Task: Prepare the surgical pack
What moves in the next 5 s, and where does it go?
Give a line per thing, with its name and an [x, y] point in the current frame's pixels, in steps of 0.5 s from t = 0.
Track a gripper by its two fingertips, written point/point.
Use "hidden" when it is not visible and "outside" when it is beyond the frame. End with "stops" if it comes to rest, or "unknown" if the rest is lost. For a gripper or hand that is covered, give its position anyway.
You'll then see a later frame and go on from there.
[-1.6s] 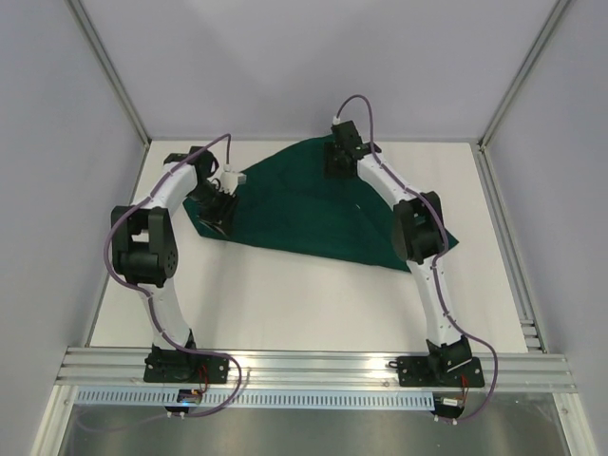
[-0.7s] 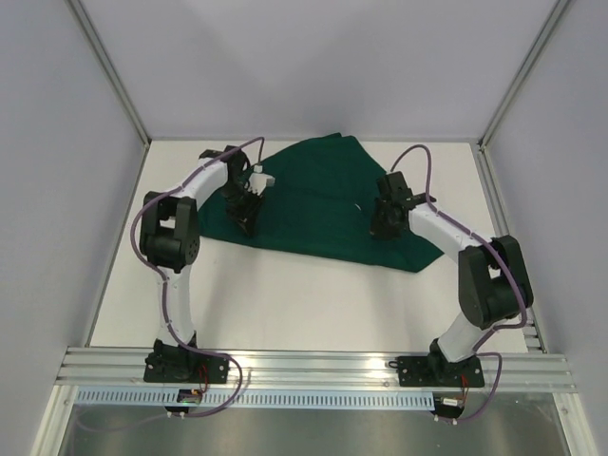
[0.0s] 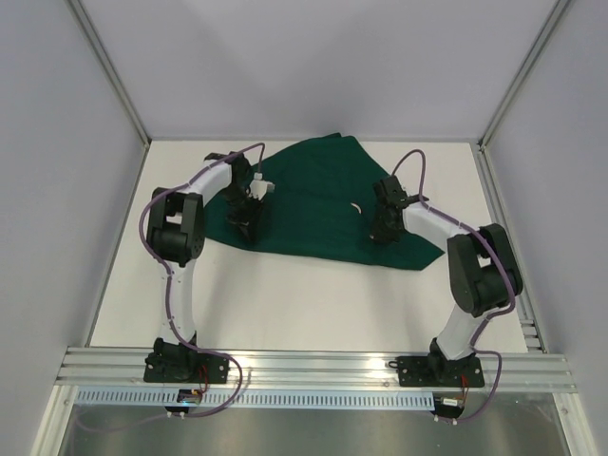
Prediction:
dark green surgical drape: [317, 209] [317, 209] [317, 209] [317, 209] [317, 209] [312, 208] [295, 204] [287, 203] stops
robot's left gripper: [248, 238]/[254, 240] [246, 228]/[253, 231] [241, 229]/[248, 232] [196, 206]/[211, 206] [194, 220]/[210, 217] [195, 221]/[210, 219] [198, 223]/[209, 220] [200, 221]/[207, 220] [196, 222]/[204, 220] [182, 219]/[196, 217] [186, 215]/[198, 213]
robot's right gripper: [377, 241]/[377, 241] [380, 237]/[380, 237] [404, 237]/[420, 246] [441, 252]/[456, 269] [435, 247]/[436, 249] [423, 236]/[423, 236] [335, 191]/[335, 191] [281, 209]/[281, 209] [261, 221]/[277, 219] [278, 196]/[295, 192] [315, 210]/[331, 209]

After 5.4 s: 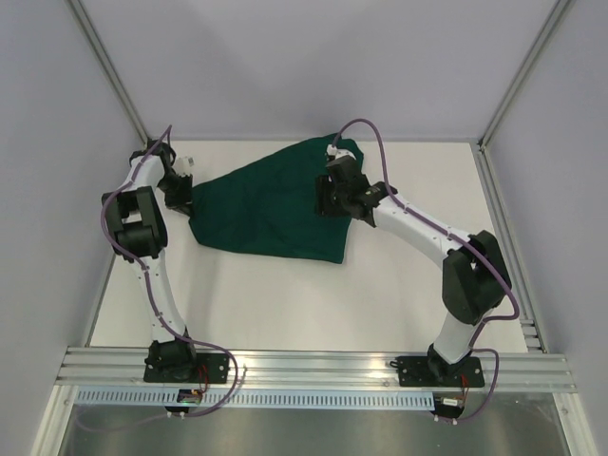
dark green surgical drape: [283, 202] [280, 200] [291, 202] [302, 204] stops
robot's left gripper: [195, 215]/[195, 215] [195, 200]/[195, 200] [225, 195]/[225, 195] [284, 211]/[284, 211] [310, 232]/[310, 232] [319, 231]/[326, 236] [308, 203]/[315, 214] [235, 211]/[248, 213] [238, 220]/[250, 222] stops
robot's right gripper: [318, 209]/[333, 209] [343, 209]/[360, 211] [336, 227]/[348, 229] [328, 229]/[337, 230] [325, 230]/[334, 231] [333, 217]/[347, 220] [333, 208]/[346, 212] [317, 217]/[326, 220] [325, 216]/[330, 217] [329, 221]/[329, 221] [339, 201]/[339, 201]

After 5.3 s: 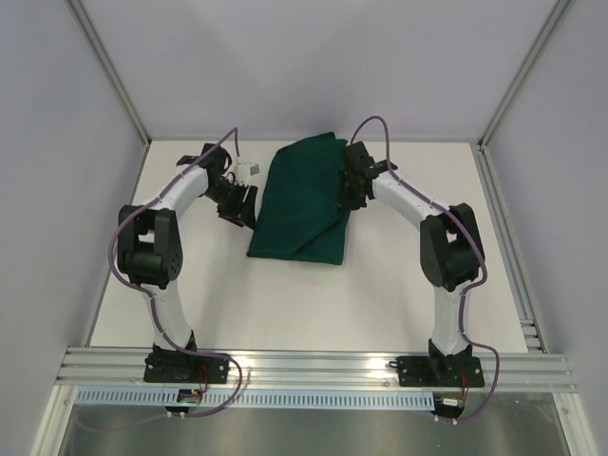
dark green surgical drape: [303, 202] [303, 202] [300, 207] [294, 219] [290, 241] [288, 250] [288, 246] [288, 241] [288, 240] [290, 264] [290, 264]
robot's left gripper: [245, 225]/[256, 228] [252, 239]/[261, 241] [250, 246]/[261, 250] [236, 236]/[248, 240] [235, 220]/[249, 222] [232, 225]/[245, 225] [244, 220]/[244, 220] [246, 202]/[246, 202] [244, 204]/[244, 204] [246, 251]/[246, 251] [247, 261]/[247, 261]
robot's right gripper: [342, 209]/[344, 209] [339, 217]/[355, 219] [338, 222]/[339, 222] [330, 245]/[330, 245] [329, 237]/[342, 235] [322, 208]/[334, 209] [316, 204]/[318, 205] [322, 193]/[322, 193] [330, 196]/[330, 196] [331, 246]/[341, 248] [315, 186]/[335, 187]

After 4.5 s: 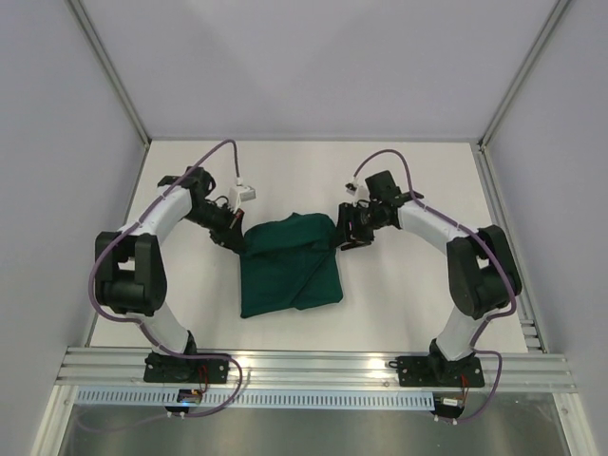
dark green surgical drape: [290, 264] [290, 264] [290, 264] [291, 261] [290, 267] [287, 272] [287, 276] [287, 273] [284, 248] [281, 226] [282, 228]
robot's left gripper: [246, 251]/[246, 251] [247, 261]/[247, 261] [247, 262]/[247, 262] [247, 261]/[247, 261] [242, 255]/[247, 266] [236, 247]/[241, 257] [229, 245]/[240, 253] [234, 266]/[242, 271] [241, 268]/[241, 268] [233, 223]/[244, 231] [254, 237]/[259, 256]
robot's right gripper: [331, 246]/[341, 248] [315, 186]/[335, 187] [295, 219]/[307, 223] [291, 217]/[291, 217] [292, 227]/[292, 227] [300, 292]/[303, 290] [313, 322]/[324, 315] [324, 271]/[341, 268] [333, 269]/[333, 269] [320, 216]/[332, 219] [317, 238]/[333, 243]

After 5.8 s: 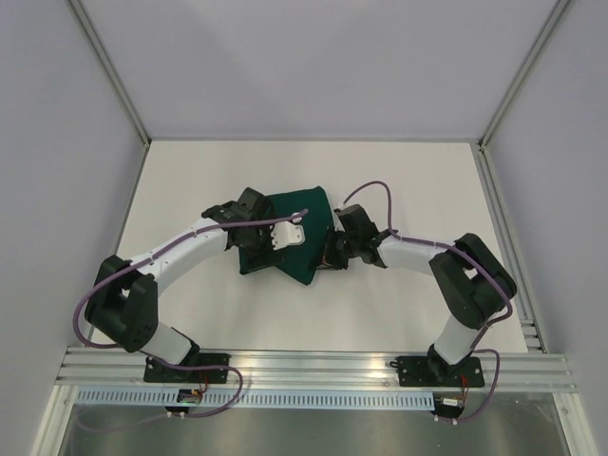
robot's left gripper: [260, 242]/[264, 266] [268, 252]/[270, 274] [269, 253]/[271, 263] [272, 257]/[272, 257] [273, 253]/[275, 262] [278, 257]/[278, 260] [279, 258]/[279, 258] [280, 251]/[280, 251] stops
robot's right gripper: [310, 267]/[310, 267] [309, 267]/[309, 267] [309, 266]/[309, 266] [309, 263]/[315, 266] [317, 262]/[327, 266] [322, 260]/[324, 261] [302, 262]/[302, 262] [294, 255]/[294, 255] [286, 242]/[286, 242] [299, 248]/[299, 248] [310, 249]/[315, 252]

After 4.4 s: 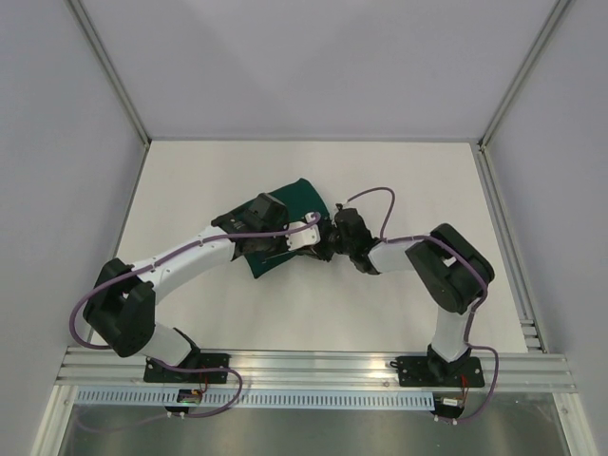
robot's left gripper: [278, 249]/[278, 249] [278, 250]/[278, 250] [277, 250]/[277, 250] [277, 251]/[277, 251] [276, 250]/[276, 250] [273, 254]/[274, 265] [275, 257]/[276, 271] [277, 250]/[279, 271] [285, 227]/[291, 253] [289, 231]/[295, 253] [293, 239]/[294, 241]
robot's right gripper: [295, 246]/[295, 246] [309, 249]/[313, 253] [305, 243]/[311, 246] [302, 239]/[306, 242] [311, 244]/[311, 244] [319, 254]/[322, 256] [312, 245]/[321, 250] [312, 243]/[312, 244] [307, 237]/[307, 237] [306, 233]/[306, 233] [308, 233]/[312, 236]

